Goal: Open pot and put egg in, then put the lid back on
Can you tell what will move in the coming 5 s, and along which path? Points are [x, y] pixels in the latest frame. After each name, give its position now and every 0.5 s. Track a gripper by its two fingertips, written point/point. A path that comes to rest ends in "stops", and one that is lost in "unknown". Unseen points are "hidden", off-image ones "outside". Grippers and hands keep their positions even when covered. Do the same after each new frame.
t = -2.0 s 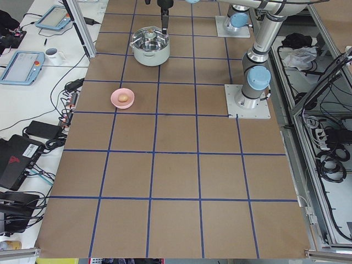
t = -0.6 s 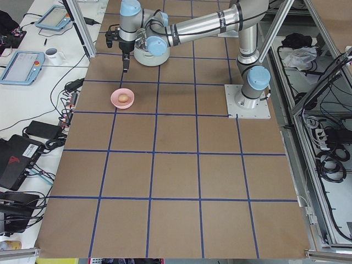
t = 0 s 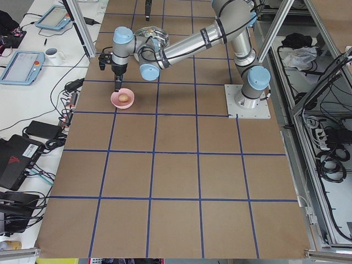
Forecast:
brown egg: [123, 98] [123, 98] [123, 98] [123, 98] [123, 98] [123, 98] [123, 100] [123, 100] [124, 93] [126, 78] [138, 61]
glass pot lid: [150, 38] [150, 38] [150, 38] [150, 38] [150, 37] [151, 32] [152, 15] hidden hidden hidden hidden
robot's left gripper: [116, 92]/[116, 80] [115, 96]/[116, 84] [117, 99]/[119, 88] [119, 103]/[121, 91] [121, 105]/[123, 94] [122, 106]/[123, 95] [122, 106]/[124, 97] [123, 105]/[124, 100] [121, 101]/[122, 96] [126, 81]/[127, 76] [140, 48]/[139, 42]
robot's right gripper: [147, 22]/[149, 15] [147, 33]/[149, 26] [149, 37]/[151, 29] [150, 37]/[152, 31] [150, 36]/[151, 32] [151, 31]/[152, 27] [153, 11]/[153, 7] outside outside outside outside

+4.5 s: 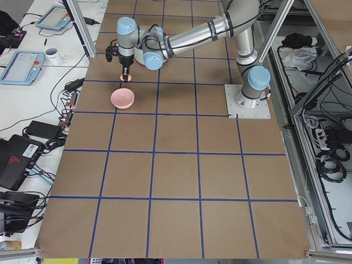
brown egg: [126, 78] [138, 61] [150, 44] [153, 40] [154, 41] stops
glass pot lid: hidden hidden hidden hidden hidden hidden hidden [153, 7] [149, 19] [145, 30] [147, 33]
robot's left gripper: [126, 81]/[127, 76] [140, 48]/[139, 42] [153, 42]/[152, 38] [154, 43]/[153, 35] [158, 38]/[157, 29] [172, 33]/[170, 23] [177, 35]/[175, 25] [174, 35]/[173, 24] stops
robot's right gripper: outside outside outside outside outside outside outside [152, 3]/outside [148, 18]/[148, 15] [146, 27]/[147, 23] [147, 31]/[147, 27]

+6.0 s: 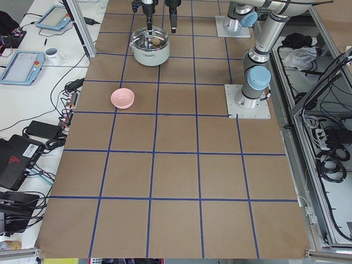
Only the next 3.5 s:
robot's left gripper: [173, 33]/[172, 23] [173, 34]/[172, 24] [174, 34]/[173, 24] [174, 33]/[173, 23] [172, 33]/[172, 23] [172, 33]/[171, 23] [168, 32]/[167, 21] [165, 31]/[165, 21]
robot's right gripper: [151, 35]/[151, 31] [152, 34]/[153, 30] [153, 35]/[153, 31] [155, 28]/[155, 21] [157, 1]/outside outside stops

